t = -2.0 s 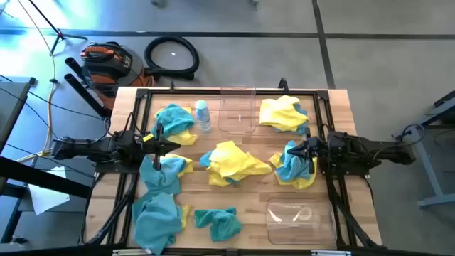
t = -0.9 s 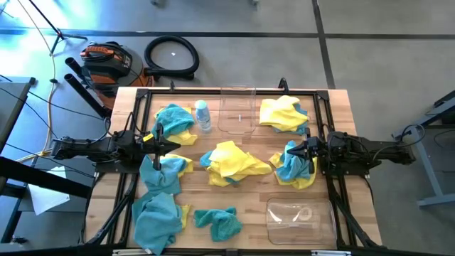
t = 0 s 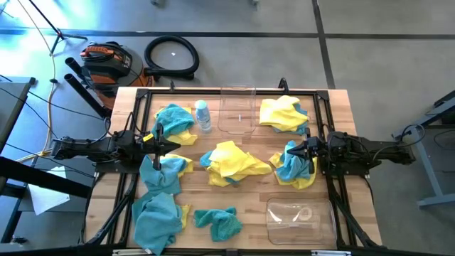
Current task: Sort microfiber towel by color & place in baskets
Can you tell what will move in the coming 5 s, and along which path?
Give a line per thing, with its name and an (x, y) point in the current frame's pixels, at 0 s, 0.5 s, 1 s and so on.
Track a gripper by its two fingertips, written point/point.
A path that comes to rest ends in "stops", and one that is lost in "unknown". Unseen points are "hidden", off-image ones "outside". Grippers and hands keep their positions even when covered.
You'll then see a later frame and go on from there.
robot's left gripper: (181, 146)/(181, 146) (181, 146)/(181, 146) (181, 146)/(181, 146) (181, 146)/(181, 146) (181, 146)/(181, 146) (183, 139)/(183, 139) (198, 140)/(198, 140) (225, 144)/(225, 146) (234, 153)/(234, 158) (233, 159)/(233, 162) (232, 146)/(232, 146)

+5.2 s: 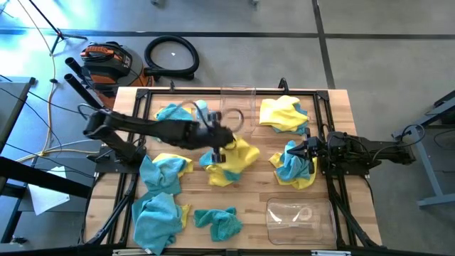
yellow microfiber towel: (237, 154) (237, 117) (243, 97) (236, 83) (229, 82) (238, 110) (239, 117) stops
robot's left gripper: (231, 132)/(231, 132) (233, 93)/(233, 93) (231, 76)/(231, 76) (226, 66)/(226, 66) (222, 70)/(222, 70) (239, 101)/(239, 101) (243, 112)/(243, 112) (245, 112)/(245, 114) (242, 105)/(242, 110) (218, 121)/(218, 127) (186, 128)/(188, 134)

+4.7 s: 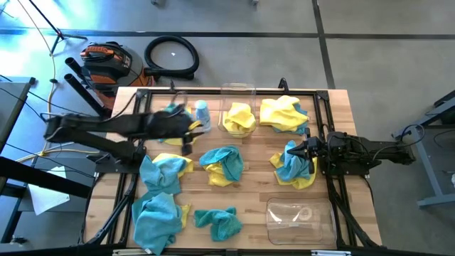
robot's left gripper: (202, 127)/(203, 132) (182, 130)/(183, 136) (178, 133)/(179, 138) (177, 133)/(178, 138) (177, 133)/(179, 138) (182, 135)/(183, 140) stops
robot's right gripper: (287, 152)/(287, 152) (287, 152)/(287, 152) (287, 151)/(287, 151) (287, 150)/(287, 150) (287, 149)/(287, 149) (285, 136)/(285, 136) (276, 122)/(276, 122) (289, 117)/(289, 117) (284, 116)/(290, 113) (281, 122)/(289, 119) (286, 115)/(287, 114)

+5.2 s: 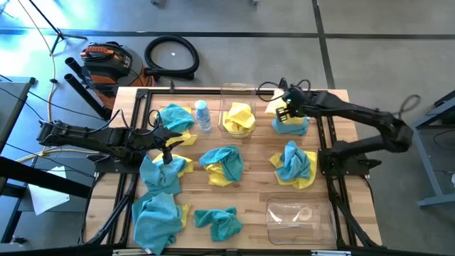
yellow microfiber towel: (284, 107) (266, 103) (240, 106) (236, 110) stops
robot's left gripper: (182, 136)/(184, 141) (182, 135)/(183, 140) (182, 135)/(184, 140) (182, 135)/(184, 140) (182, 135)/(183, 140) (182, 137)/(183, 142) (182, 137)/(183, 142) (182, 137)/(184, 142) (182, 137)/(184, 142) (184, 137)/(186, 142) (191, 144)/(193, 150)
robot's right gripper: (290, 108)/(290, 108) (270, 100)/(270, 100) (248, 104)/(248, 104) (242, 108)/(242, 108) (238, 117)/(238, 117) (234, 121)/(234, 120) (231, 117)/(232, 112) (236, 112)/(237, 109) (252, 115)/(252, 115) (264, 138)/(264, 138) (264, 153)/(264, 153)

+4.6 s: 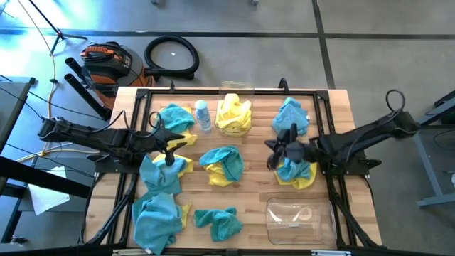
teal microfiber towel: (224, 162) (224, 162) (224, 162) (224, 162) (224, 162) (225, 162) (226, 162) (227, 160) (225, 154) (228, 155) (246, 165)
robot's left gripper: (185, 138)/(187, 143) (192, 147)/(194, 152) (208, 146)/(210, 152) (223, 148)/(225, 153) (226, 152)/(227, 157) (228, 157)/(229, 162) (227, 153)/(228, 154) (229, 147)/(229, 147) (226, 142)/(226, 142) (224, 144)/(224, 146) (215, 143)/(216, 150)
robot's right gripper: (264, 143)/(264, 143) (263, 154)/(263, 154) (262, 156)/(262, 156) (262, 156)/(262, 156) (262, 154)/(262, 154) (263, 154)/(263, 154) (262, 155)/(262, 155) (246, 152)/(248, 149) (222, 149)/(226, 136) (217, 145)/(217, 144) (239, 154)/(239, 154)

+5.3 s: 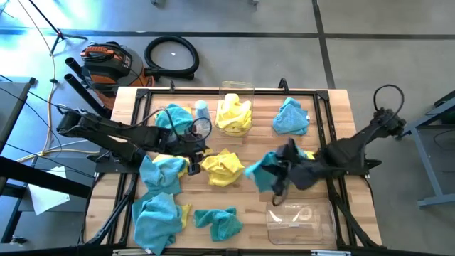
teal microfiber towel: (267, 171) (297, 201) (296, 223) (294, 225) (294, 224) (295, 224) (297, 224) stops
robot's left gripper: (208, 149)/(209, 156) (206, 154)/(207, 159) (206, 156)/(207, 162) stops
robot's right gripper: (264, 167)/(264, 167) (292, 200)/(292, 200) (298, 209)/(298, 209) (293, 220)/(293, 220) (286, 227)/(290, 226) (293, 224)/(301, 222) (295, 228)/(300, 227) (292, 225)/(292, 225) (300, 215)/(300, 215) (282, 187)/(282, 187) (261, 171)/(261, 171)

